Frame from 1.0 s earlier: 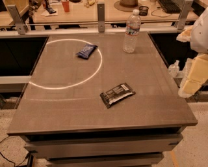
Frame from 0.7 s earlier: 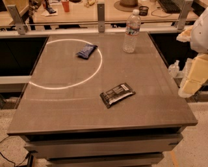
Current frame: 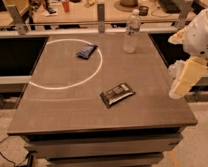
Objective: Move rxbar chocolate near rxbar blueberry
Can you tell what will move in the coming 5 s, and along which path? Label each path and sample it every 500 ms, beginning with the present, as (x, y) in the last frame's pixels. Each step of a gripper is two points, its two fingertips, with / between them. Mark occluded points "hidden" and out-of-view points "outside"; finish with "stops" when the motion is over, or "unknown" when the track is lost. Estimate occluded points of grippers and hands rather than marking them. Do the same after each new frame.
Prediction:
robot gripper: (169, 40)/(173, 96) (155, 46)/(162, 99) (140, 49)/(154, 99) (130, 53)/(147, 101) (120, 55)/(139, 101) (113, 60)/(132, 104) (108, 67)/(128, 110) (108, 70)/(129, 113) (107, 76)/(124, 113) (108, 86)/(115, 105) (110, 92)/(111, 102)

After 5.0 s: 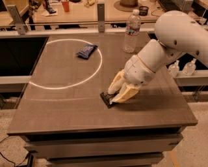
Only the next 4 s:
black rxbar chocolate bar: (118, 95) (118, 94) (118, 93) (116, 92) stops
robot gripper: (110, 92)/(111, 102) (110, 94)/(111, 100) (110, 95)/(111, 100) (106, 85)/(121, 111) (107, 76)/(126, 113) (112, 73)/(125, 110) (120, 74)/(122, 102) (119, 80)/(118, 95) (116, 85)/(116, 89)

